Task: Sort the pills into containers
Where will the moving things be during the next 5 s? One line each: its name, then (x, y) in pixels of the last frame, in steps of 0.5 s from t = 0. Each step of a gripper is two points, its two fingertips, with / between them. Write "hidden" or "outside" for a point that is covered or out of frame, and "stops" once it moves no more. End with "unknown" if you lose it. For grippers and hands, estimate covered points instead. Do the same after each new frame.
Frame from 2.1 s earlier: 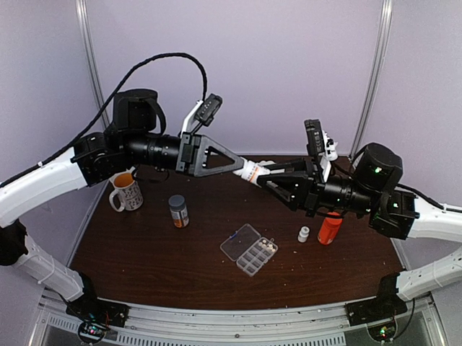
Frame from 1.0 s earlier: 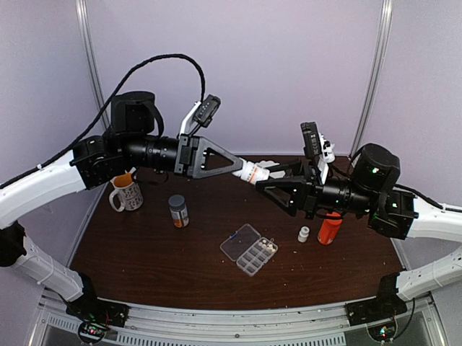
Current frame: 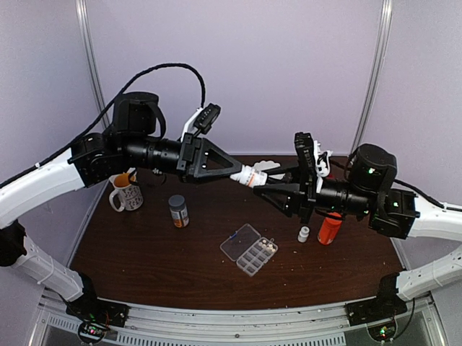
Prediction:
white pill bottle with orange stripe: (252, 177) (261, 174) (270, 172) (255, 197) (244, 198) (236, 194) (235, 195) (234, 193) (242, 181) (249, 185) (262, 196)
white bottle cap: (237, 172) (247, 168) (255, 167) (240, 192) (228, 195) (220, 190) (218, 191) (218, 190) (224, 176) (217, 170) (196, 184)
robot's left gripper: (237, 172)/(240, 168) (234, 170)/(243, 153) (199, 132)/(199, 168) (217, 159)/(209, 208) (216, 162)/(209, 204) (223, 176)/(215, 209) (221, 182)/(216, 203) (220, 184)/(216, 200) (226, 169)/(222, 185) (225, 171)/(225, 179) (198, 178)/(203, 181)
robot's right gripper: (255, 187)/(259, 174) (263, 185)/(269, 170) (272, 186)/(277, 174) (258, 207)/(261, 198) (248, 208)/(249, 200) (241, 203)/(242, 195) (239, 204)/(240, 196) (238, 204)/(239, 196) (245, 195)/(246, 181) (252, 193)/(256, 177) (265, 203)/(270, 190)

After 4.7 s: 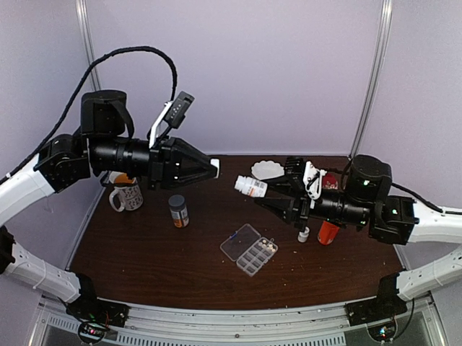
white pill bottle with orange stripe: (252, 187) (268, 201) (272, 218) (268, 235) (265, 251) (262, 254) (260, 258) (264, 254) (271, 249) (270, 251) (268, 251)
white bottle cap: (214, 168) (186, 192) (176, 227) hidden hidden hidden (184, 257) stops
robot's left gripper: (216, 167)/(217, 172) (184, 192)/(190, 195) (173, 226)/(180, 229) (175, 246)/(183, 250) (176, 251)/(189, 256) (178, 249)/(194, 254) (197, 236)/(213, 239) (215, 235)/(229, 238) (223, 235)/(234, 238) (223, 237)/(234, 239) (225, 243)/(235, 244)
robot's right gripper: (256, 198)/(261, 184) (271, 212)/(276, 200) (274, 224)/(279, 216) (269, 251)/(274, 244) (266, 261)/(272, 254) (265, 263)/(269, 256) (261, 269)/(266, 263) (264, 259)/(270, 254) (273, 255)/(280, 251) (270, 257)/(277, 253) (268, 258)/(275, 254)

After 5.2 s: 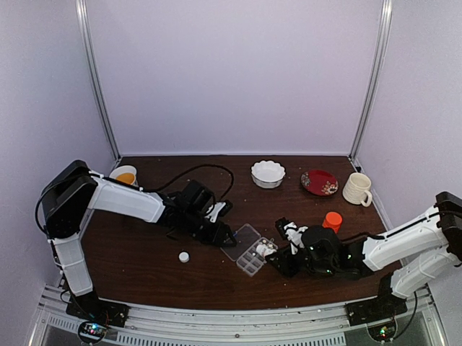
white pill bottle with orange stripe: (267, 252) (265, 251) (265, 251) (265, 253) (267, 255) (269, 256) (271, 258) (271, 258) (271, 258) (272, 255) (278, 236)
robot's left gripper: (225, 243)/(235, 244) (225, 243)/(235, 245) (225, 244)/(234, 245) (224, 245)/(233, 246) (223, 245)/(233, 247) (223, 244)/(233, 246) (223, 244)/(233, 246) (220, 241)/(230, 243) (215, 238)/(226, 240) (201, 234)/(212, 238) (177, 244)/(193, 250)
robot's right gripper: (267, 258)/(274, 253) (266, 257)/(273, 253) (265, 258)/(272, 253) (266, 258)/(273, 253) (266, 258)/(273, 253) (271, 261)/(278, 256) (271, 264)/(278, 259) (272, 265)/(279, 260) (272, 265)/(279, 260) (272, 262)/(279, 258) (278, 252)/(283, 247)

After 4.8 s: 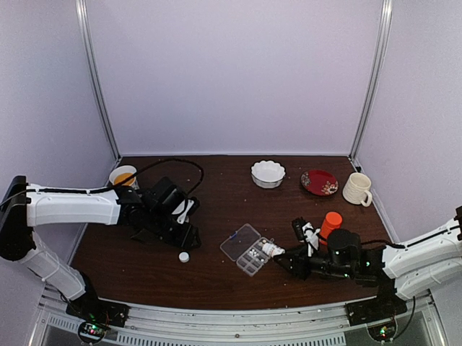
white pill bottle with orange stripe: (274, 251) (284, 213) (309, 180) (330, 158) (326, 160) (324, 161) (318, 166) (294, 180) (266, 187) (257, 186) (249, 184)
white bottle cap: (184, 257) (184, 257) (184, 257) (184, 257) hidden hidden hidden (204, 201) (221, 176) (227, 176) (231, 175)
robot's left gripper: (186, 241)/(200, 245) (174, 245)/(191, 251) (175, 249)/(191, 255) (174, 251)/(191, 256) (177, 252)/(193, 258) (179, 253)/(191, 258) (180, 251)/(188, 254) (200, 187)/(206, 187) (222, 175)/(223, 173) (229, 176)/(230, 175) (231, 174)/(230, 173)
robot's right gripper: (275, 257)/(281, 253) (284, 227)/(288, 219) (330, 180)/(328, 165) (332, 174)/(328, 159) (329, 175)/(326, 162) (327, 177)/(324, 164) (324, 178)/(322, 166) (297, 198)/(296, 186) (268, 200)/(267, 188) (263, 197)/(262, 184) (253, 199)/(253, 187)

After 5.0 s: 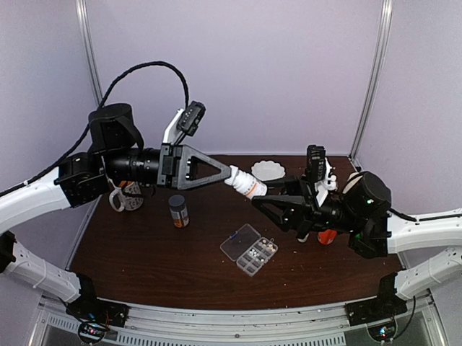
white pill bottle with orange stripe: (249, 184) (246, 186) (243, 189) (242, 189) (244, 188) (247, 192) (250, 194) (251, 198) (252, 198) (247, 190) (241, 190)
white bottle cap: (231, 175) (229, 179) (228, 182) (227, 183) (228, 182) (231, 186) (234, 189) (236, 193) (237, 194) (232, 186) (227, 187)
robot's left gripper: (231, 174)/(230, 173) (227, 180)/(227, 180) (224, 186)/(227, 183) (225, 183)/(228, 179) (227, 177)/(228, 179) (230, 180)/(227, 194) (231, 186)/(229, 192) (219, 155)/(216, 205) (206, 150)/(217, 174) (219, 184)/(227, 188) (221, 187)/(227, 188)
robot's right gripper: (253, 199)/(253, 187) (246, 204)/(247, 191) (244, 204)/(248, 189) (244, 200)/(249, 184) (245, 199)/(248, 185) (251, 203)/(251, 193) (253, 203)/(253, 195) (258, 208)/(258, 198) (257, 210)/(259, 197) (249, 199)/(251, 184) (245, 203)/(247, 188)

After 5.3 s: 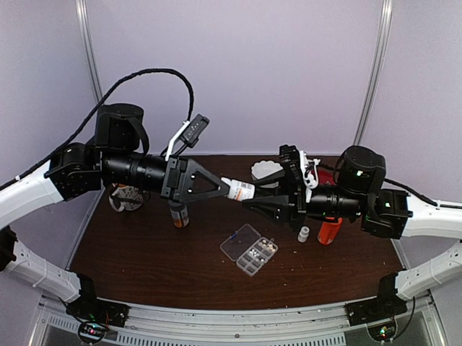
white pill bottle with orange stripe: (240, 190) (239, 190) (225, 198) (196, 221) (167, 232) (163, 233) stops
white bottle cap: (225, 187) (224, 187) (211, 194) (186, 216) hidden hidden hidden (159, 227) stops
robot's left gripper: (223, 189)/(229, 190) (224, 188)/(226, 188) (219, 185)/(221, 188) (191, 211)/(198, 214) (158, 228)/(166, 230) (155, 228)/(163, 231) (143, 223)/(170, 231) (169, 216)/(192, 225) (211, 225)/(226, 232) (216, 234)/(229, 240) (197, 227)/(212, 232)
robot's right gripper: (243, 202)/(246, 187) (243, 201)/(245, 187) (238, 201)/(239, 190) (257, 193)/(267, 172) (257, 199)/(275, 184) (254, 208)/(274, 193) (265, 202)/(294, 190) (286, 209)/(312, 199) (282, 218)/(306, 210) (263, 257)/(284, 248) (244, 280)/(265, 269)

